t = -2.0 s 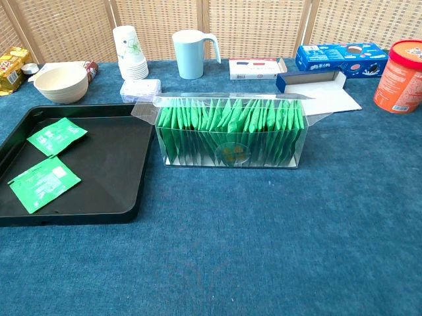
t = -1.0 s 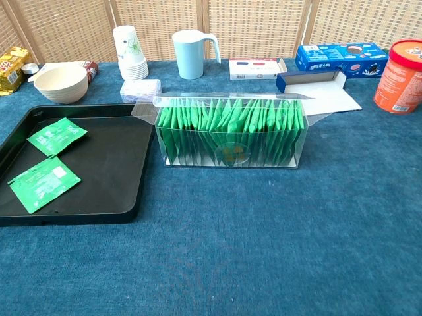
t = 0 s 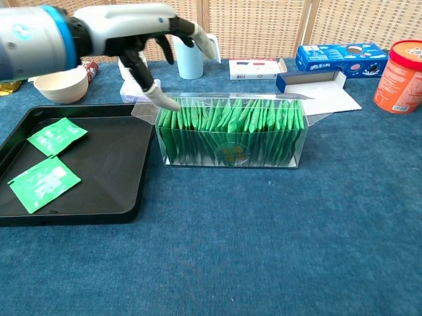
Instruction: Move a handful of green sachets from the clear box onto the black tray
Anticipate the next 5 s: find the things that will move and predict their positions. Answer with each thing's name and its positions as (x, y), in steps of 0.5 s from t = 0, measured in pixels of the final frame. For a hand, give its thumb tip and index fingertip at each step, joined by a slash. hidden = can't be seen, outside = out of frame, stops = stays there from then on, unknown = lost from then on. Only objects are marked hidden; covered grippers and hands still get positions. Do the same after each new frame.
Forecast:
clear plastic box with hinged lid: (232, 130) (232, 130) (232, 129) (232, 120) (232, 115) (231, 110) stops
five-fingered robot hand: (179, 109)/(212, 57) (213, 115)/(242, 73) (227, 110)/(251, 75) (239, 79)/(247, 68) (241, 65)/(238, 70) (241, 56)/(228, 74) (236, 50)/(220, 76) (225, 47)/(211, 74) (217, 31)/(205, 51) (209, 24)/(215, 19) (206, 68)/(239, 45)

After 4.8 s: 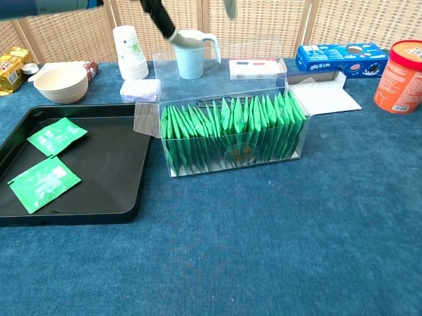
handful of green sachets: (239, 130) (239, 130) (239, 130) (239, 130) (239, 130) (241, 129) (241, 128) (241, 126) (240, 118) (238, 88) (209, 38)
five-fingered robot hand: (201, 44)/(232, 18) (214, 105)/(249, 86) (219, 117)/(252, 100) (223, 127)/(253, 112) (224, 126)/(247, 116) (231, 121)/(248, 115) (233, 120)/(244, 116) (233, 117)/(243, 113) (232, 106)/(244, 102) (233, 69)/(245, 62) outside

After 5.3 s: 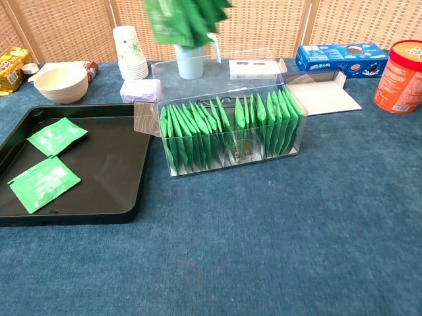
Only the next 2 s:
handful of green sachets: (187, 11) (64, 58) (30, 124) (58, 172) (58, 172)
robot's left hand: outside (29, 2) outside outside outside

